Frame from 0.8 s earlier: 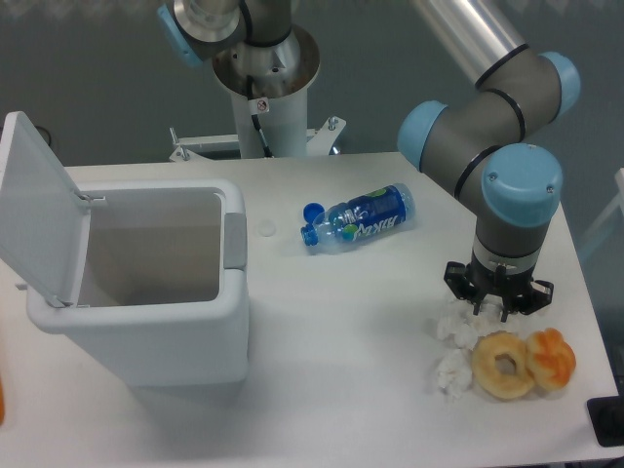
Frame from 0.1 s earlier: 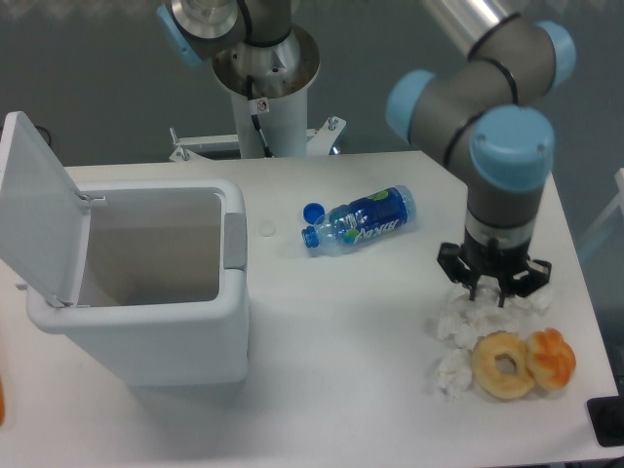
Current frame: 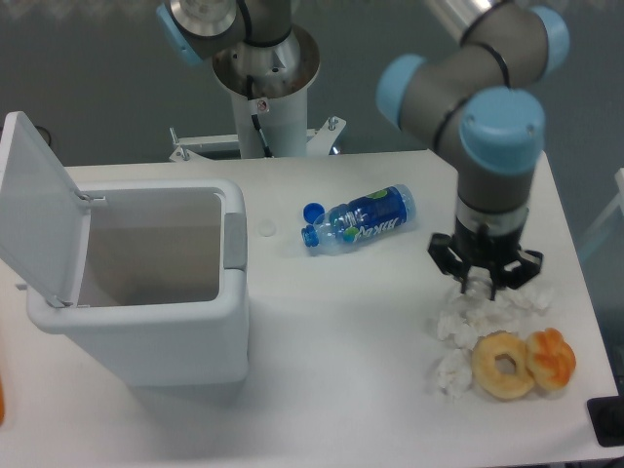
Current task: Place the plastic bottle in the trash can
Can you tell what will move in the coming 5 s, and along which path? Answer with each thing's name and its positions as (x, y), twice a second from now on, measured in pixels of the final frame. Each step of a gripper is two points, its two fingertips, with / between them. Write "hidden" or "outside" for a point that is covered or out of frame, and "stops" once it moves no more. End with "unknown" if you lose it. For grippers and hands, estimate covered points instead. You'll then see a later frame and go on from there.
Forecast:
clear plastic bottle with green label: (486, 255) (427, 220) (363, 201) (285, 196) (223, 199) (174, 210) (152, 240) (147, 258) (162, 274) (177, 291) hidden
gripper: (489, 296)/(476, 293) (421, 264)/(408, 262) (354, 251)/(342, 249) (262, 238)/(249, 236) (197, 241)/(183, 238) (152, 251)/(138, 247) (127, 281)/(113, 277) (127, 297)/(111, 292) (129, 311)/(92, 299) (155, 301)/(80, 276) (265, 297)/(190, 282)

